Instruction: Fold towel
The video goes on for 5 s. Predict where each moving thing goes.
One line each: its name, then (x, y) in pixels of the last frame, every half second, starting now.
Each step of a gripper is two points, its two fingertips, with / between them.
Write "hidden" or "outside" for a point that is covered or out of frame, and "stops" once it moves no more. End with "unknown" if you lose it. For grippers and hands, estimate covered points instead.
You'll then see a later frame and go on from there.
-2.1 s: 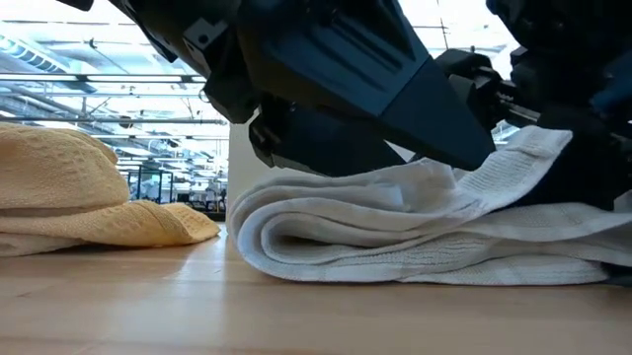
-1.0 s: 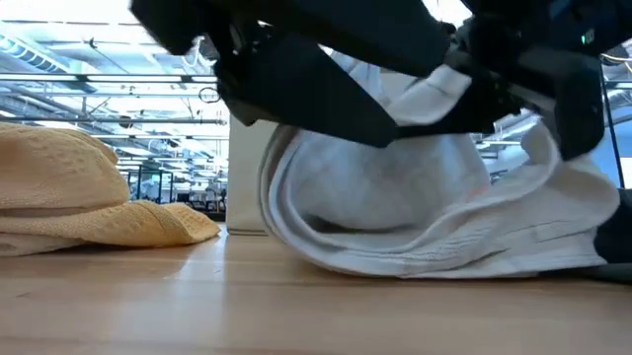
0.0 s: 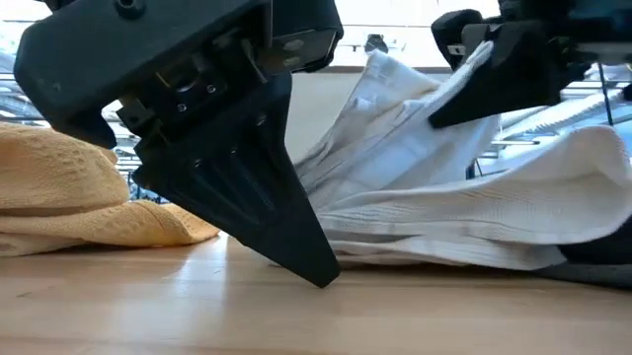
white towel: (444, 182) (466, 189) (465, 217) (465, 230) (457, 229) (437, 229) (429, 232) (434, 237) (434, 237) (434, 238) (428, 239)
gray waffle towel: (602, 258) (609, 272) hidden hidden hidden hidden (626, 306) hidden hidden (622, 315) (616, 290)
left gripper: (330, 280)/(301, 264) (297, 228)/(284, 220) (347, 166)/(329, 172) (380, 177)/(356, 182) (355, 202)/(335, 202) (326, 202)/(310, 201) (318, 200)/(305, 199) (337, 198)/(325, 198) (346, 198)/(334, 199) (359, 182)/(348, 187) (363, 169)/(366, 172)
right gripper: (432, 122)/(432, 110) (531, 153)/(522, 141) (602, 188)/(567, 179) (625, 184)/(567, 179) (592, 175)/(543, 168) (534, 180)/(509, 168) (483, 164)/(468, 153) (483, 135)/(450, 134) (541, 131)/(480, 137) (598, 127)/(503, 140) (620, 163)/(490, 169)

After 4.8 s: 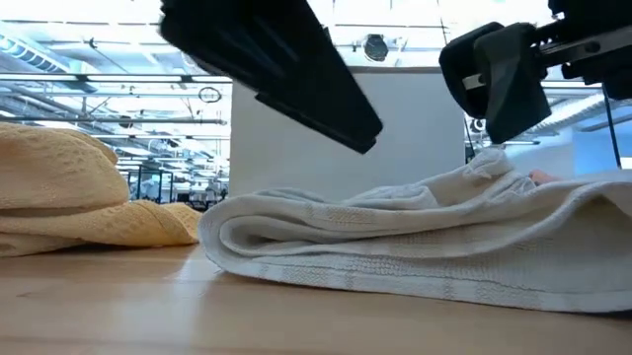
white towel: (434, 238) (418, 242) (389, 231) (378, 209) (378, 187) (385, 187) (395, 123) (404, 58) (410, 17) stops
gray waffle towel: (622, 315) (606, 254) (584, 252) (570, 235) (557, 217) (553, 217) (555, 221) (557, 225) stops
left gripper: (377, 132)/(368, 148) (343, 224)/(363, 207) (364, 278)/(371, 236) (393, 256)/(384, 224) (403, 237)/(393, 221) (395, 241)/(387, 227) outside outside outside outside outside
right gripper: (630, 123)/(497, 139) (603, 222)/(479, 214) (525, 234)/(460, 223) (451, 197)/(444, 179) (433, 145)/(433, 133) (455, 171)/(449, 158) (470, 125)/(463, 110) (485, 79)/(476, 63) (491, 43)/(483, 28) (483, 22)/(480, 11) outside

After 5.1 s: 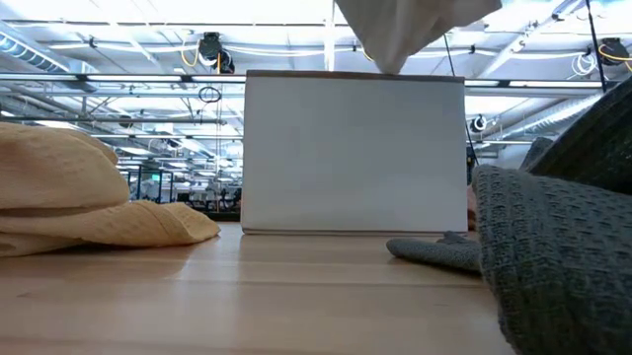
white towel: (410, 15) (397, 20) (356, 46) (351, 64) hidden hidden hidden hidden hidden hidden hidden
left gripper: outside outside (326, 15)/(336, 10) (341, 67)/(351, 64) (335, 112)/(349, 110) (316, 127)/(342, 124) (309, 91)/(335, 89) (352, 36)/(353, 32) outside (390, 118)/(382, 118) (398, 199)/(390, 200)
right gripper: outside outside outside outside outside outside outside outside (570, 57)/(578, 49) (610, 65)/(617, 59) outside

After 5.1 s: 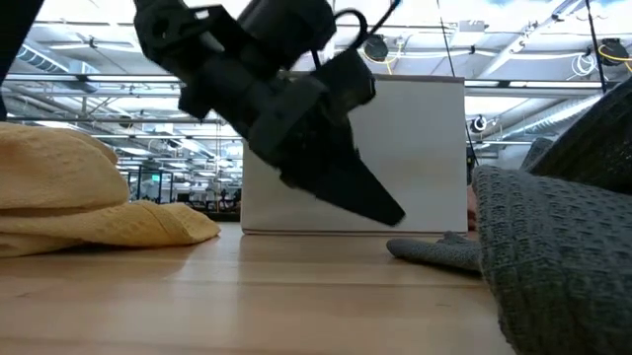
gray waffle towel: (558, 227) (559, 225) (553, 221) (504, 212) (365, 168) (341, 166) (334, 165) (321, 176) (334, 176) (375, 187) (371, 193)
left gripper: (400, 219)/(392, 221) (418, 236)/(408, 236) (420, 221)/(410, 221) (385, 155)/(378, 153) outside outside outside outside outside outside outside
right gripper: outside outside outside outside (567, 17)/(573, 12) outside (627, 138)/(595, 132) (630, 237)/(610, 232) outside outside outside

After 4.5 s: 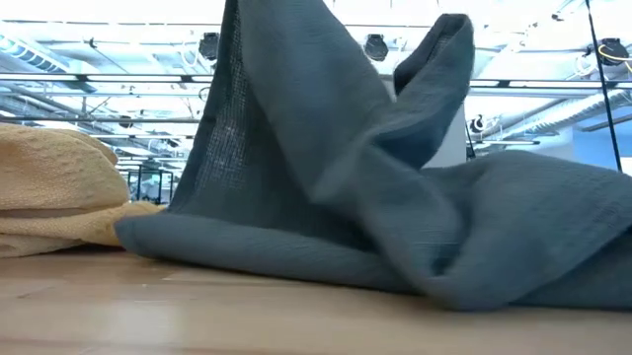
gray waffle towel: (375, 187) (371, 193) (367, 199) (367, 200) (373, 180) (384, 158) (352, 160) (322, 174) (318, 184) (328, 190) (339, 196)
right gripper: outside outside (439, 91)/(438, 73) (420, 125)/(423, 114) (458, 57)/(459, 47) outside outside outside outside outside outside

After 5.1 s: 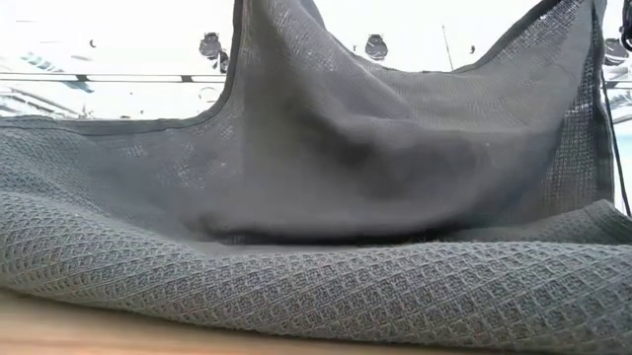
gray waffle towel: (341, 197) (318, 216) (295, 234) (290, 244) (297, 249) (301, 251) (301, 253) (301, 249) (299, 239) (297, 229) (336, 199)
left gripper: outside outside (5, 30)/(15, 35) (64, 48)/(73, 49) (162, 78)/(169, 73) (212, 128)/(218, 118) (154, 182)/(169, 176) (160, 160)/(168, 157) (173, 144)/(180, 141) (185, 128)/(192, 125) (214, 105)/(220, 103)
right gripper: outside outside outside outside outside outside outside (623, 127)/(600, 120) (589, 147)/(571, 140) (556, 166)/(543, 161) (544, 109)/(536, 105)

